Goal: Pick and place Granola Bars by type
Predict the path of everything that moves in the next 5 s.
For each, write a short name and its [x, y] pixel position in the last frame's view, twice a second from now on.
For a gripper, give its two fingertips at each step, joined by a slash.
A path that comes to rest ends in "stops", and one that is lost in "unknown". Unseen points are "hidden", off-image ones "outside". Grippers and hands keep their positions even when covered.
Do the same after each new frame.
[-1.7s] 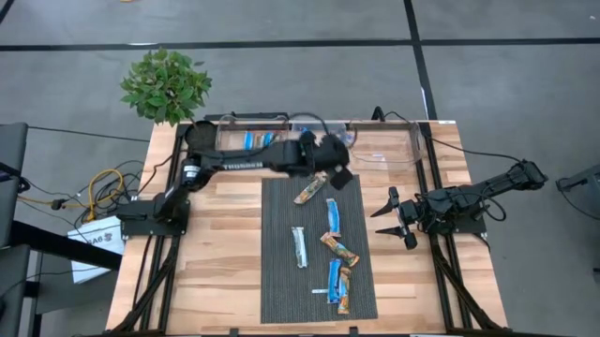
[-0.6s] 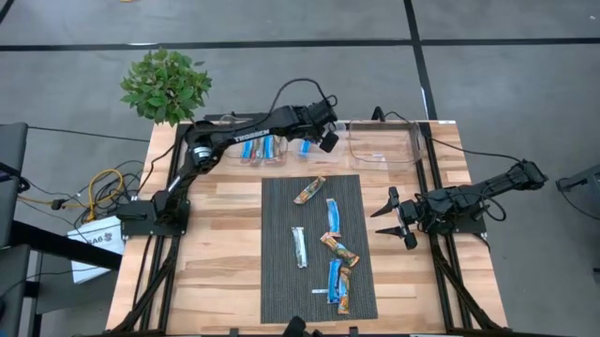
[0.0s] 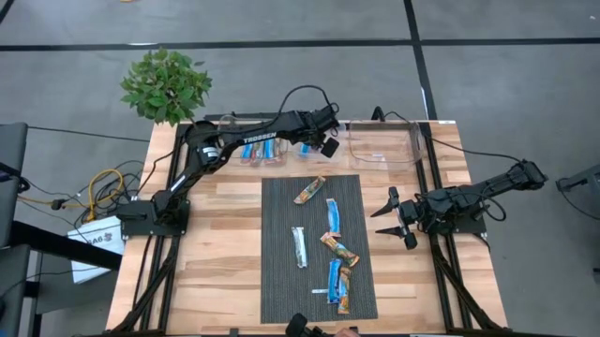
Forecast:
robot's left gripper: [316, 137]/[318, 138] [316, 140]/[319, 142] [313, 139]/[320, 142] [323, 142]/[329, 146] [339, 160]/[342, 167] [343, 198]/[340, 206] [340, 243]/[334, 251] [331, 272]/[326, 280] [327, 274]/[329, 283] [326, 266]/[334, 271] [327, 277]/[337, 283]

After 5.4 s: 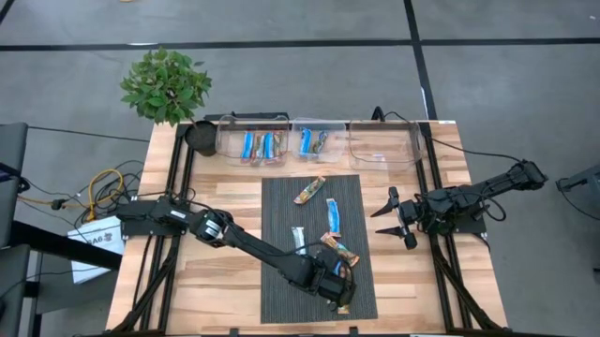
blue granola bar: [335, 282] [336, 283] [338, 284] [340, 281] [344, 265] [341, 245] [337, 225] [331, 173] [323, 131] [322, 129] hidden
robot's left gripper: [328, 278]/[341, 285] [329, 277]/[341, 284] [331, 281]/[336, 284] [336, 277]/[339, 279] [346, 260]/[349, 263] [347, 237]/[350, 239] [339, 221]/[343, 223] [326, 168]/[330, 170] [319, 125]/[322, 127] [321, 123]/[323, 125] [318, 135]/[321, 137]

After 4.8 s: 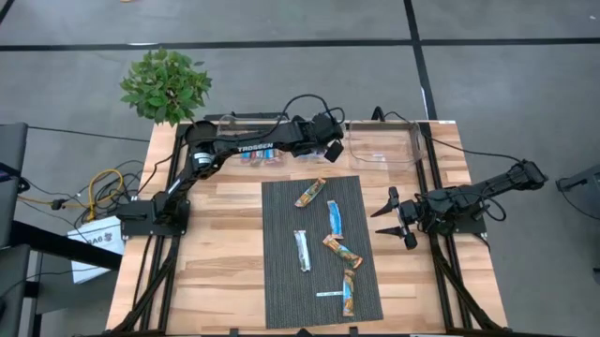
robot's left gripper: [320, 133]/[323, 135] [316, 132]/[319, 134] [316, 132]/[319, 134] [315, 131]/[322, 135] [316, 131]/[325, 136] [326, 142]/[334, 148] [331, 168]/[339, 176] [335, 202]/[341, 211] [334, 209]/[338, 221] [295, 219]/[296, 230] [261, 219]/[261, 230]

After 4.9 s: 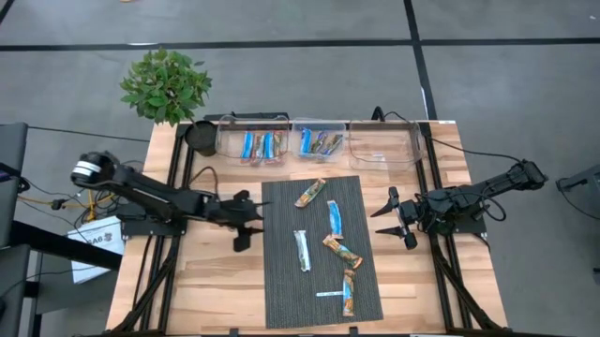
robot's left gripper: [265, 220]/[265, 230] [253, 215]/[253, 226] [246, 213]/[246, 224] [245, 207]/[245, 218] [240, 201]/[240, 213] [233, 196]/[233, 208] [233, 212]/[229, 224] stops

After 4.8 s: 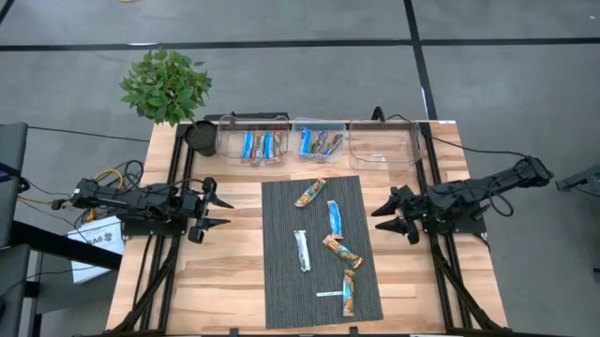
orange and green granola bar: [342, 251] [342, 251] [342, 251] [342, 251] [342, 251] [342, 251] [340, 252] [332, 247] [315, 219] [305, 191] [313, 172]
robot's right gripper: [375, 226]/[372, 216] [353, 230]/[356, 220] [348, 235]/[352, 222] [341, 249]/[347, 237] [337, 256]/[345, 243] [337, 255]/[344, 244] [335, 256]/[337, 253] [326, 249]/[327, 247] [308, 220]/[310, 218] [297, 188]/[298, 186] [302, 170]/[304, 169]

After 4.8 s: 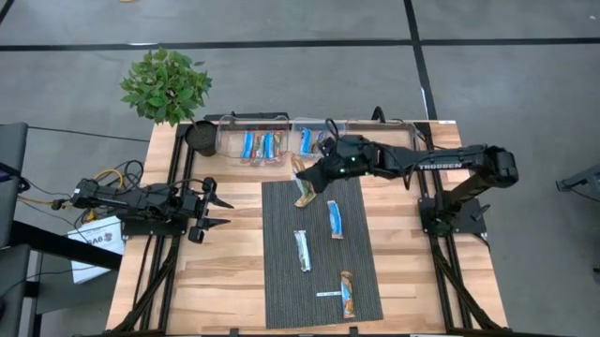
orange and green granola bar: [302, 178] [330, 163] [358, 148] [383, 136] [392, 137] [402, 139] [400, 140] [398, 142] stops
robot's right gripper: [297, 176]/[298, 175] [321, 152]/[323, 151] [360, 134]/[363, 134] [378, 135]/[381, 134] [395, 134]/[398, 133] [405, 137]/[408, 137] [405, 140]/[408, 140] [401, 141]/[405, 141] [396, 147]/[399, 147] stops

